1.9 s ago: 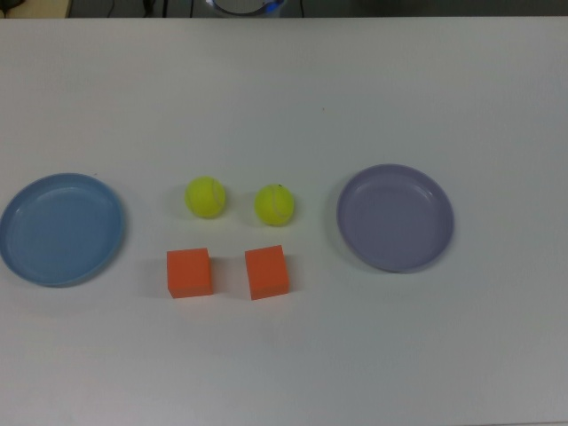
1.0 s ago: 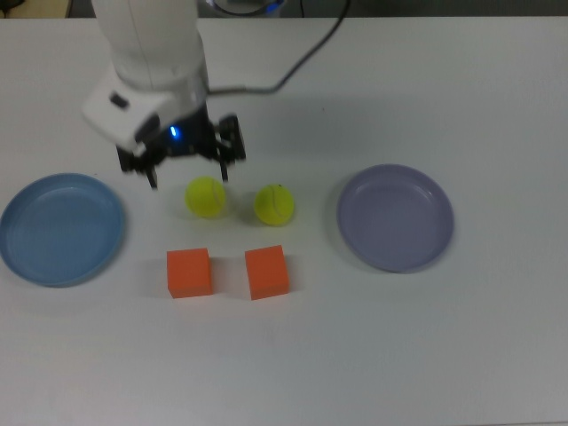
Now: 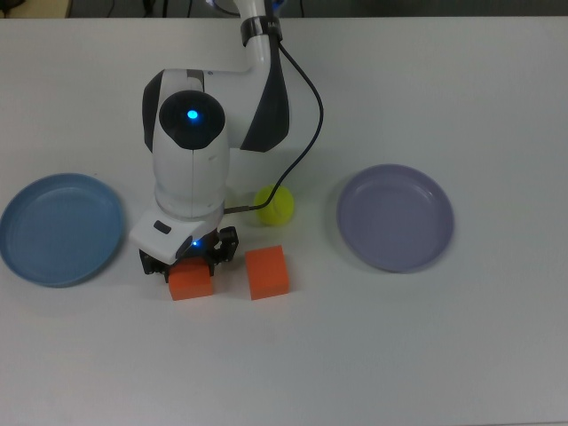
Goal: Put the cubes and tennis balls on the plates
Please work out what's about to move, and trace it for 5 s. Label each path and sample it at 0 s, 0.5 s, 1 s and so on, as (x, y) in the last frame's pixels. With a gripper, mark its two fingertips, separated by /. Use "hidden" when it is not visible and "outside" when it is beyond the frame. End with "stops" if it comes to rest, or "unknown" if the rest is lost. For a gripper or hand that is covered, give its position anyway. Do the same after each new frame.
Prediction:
orange cube: (191, 276) (136, 271) (53, 241) (51, 228) (51, 227) (51, 227) (51, 227) (51, 227) (51, 227) (44, 223) (38, 220)
orange cube: (267, 272) (267, 272) (267, 272) (267, 272) (267, 272) (267, 272) (267, 272) (268, 276) (158, 263) (91, 243) (81, 235)
blue plate: (62, 230) (62, 230) (60, 230) (61, 230) (61, 230) (61, 230) (61, 230) (61, 230) (61, 230) (55, 226) (50, 224)
gripper: (162, 276)/(201, 270) (107, 267)/(148, 266) (29, 230)/(71, 235) (17, 204)/(80, 212) (140, 227)/(202, 223) (235, 248)/(287, 235) (238, 271)/(287, 257) (241, 272)/(275, 264) (111, 255)/(151, 257) (62, 225)/(101, 230) (47, 212)/(108, 218)

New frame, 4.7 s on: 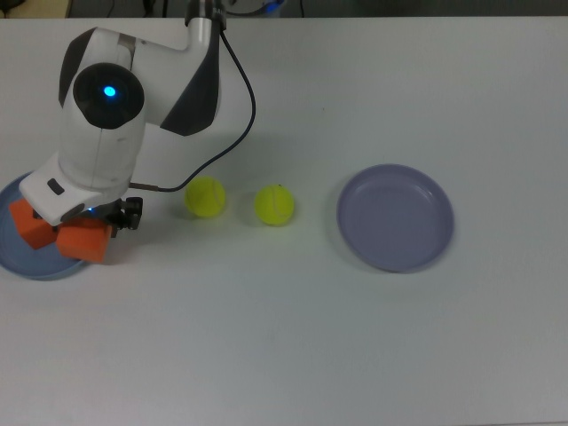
yellow tennis ball: (205, 197) (205, 197) (205, 197) (205, 197) hidden (275, 212) (348, 203) (379, 211) (378, 207) (372, 195) (369, 191)
yellow tennis ball: (274, 205) (274, 205) (274, 205) (274, 205) (274, 205) (297, 202) (316, 188) (321, 183) (321, 182) (316, 183) (312, 186)
gripper: (54, 222)/(104, 229) (53, 200)/(117, 204) (164, 183)/(219, 176) (175, 184)/(226, 176) (174, 194)/(219, 188) (220, 213)/(257, 206) (323, 204)/(358, 193) (353, 213)/(397, 201) (320, 184)/(363, 171) (284, 180)/(326, 168) (283, 186)/(317, 175)

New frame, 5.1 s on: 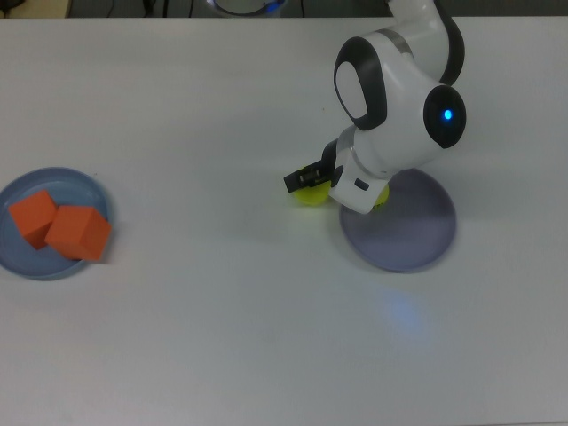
yellow tennis ball: (311, 186) (323, 204) (367, 235) (389, 226) (424, 199) (428, 195) stops
gripper: (284, 186)/(315, 176) (289, 205)/(321, 197) (345, 234)/(378, 225) (349, 222)/(397, 212) (280, 124)/(343, 120) (168, 56)/(238, 61) (115, 6)/(189, 18) outside/(183, 9) outside/(185, 10) stops

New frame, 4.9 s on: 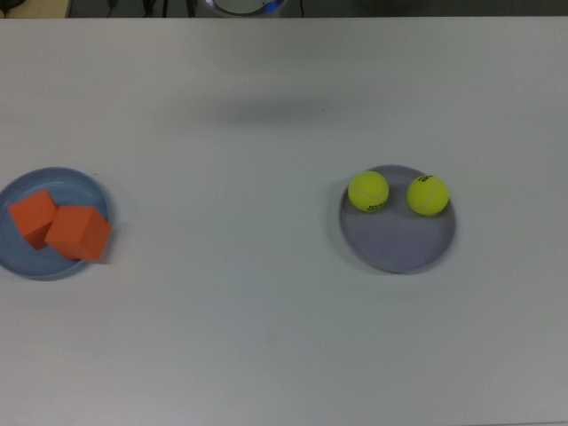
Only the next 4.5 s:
gripper: outside/(186, 10) outside/(191, 10) (125, 1)/(197, 9) (131, 2)/(203, 8) (129, 1)/(200, 8) outside/(192, 8) outside/(184, 3) outside/(170, 1) outside outside

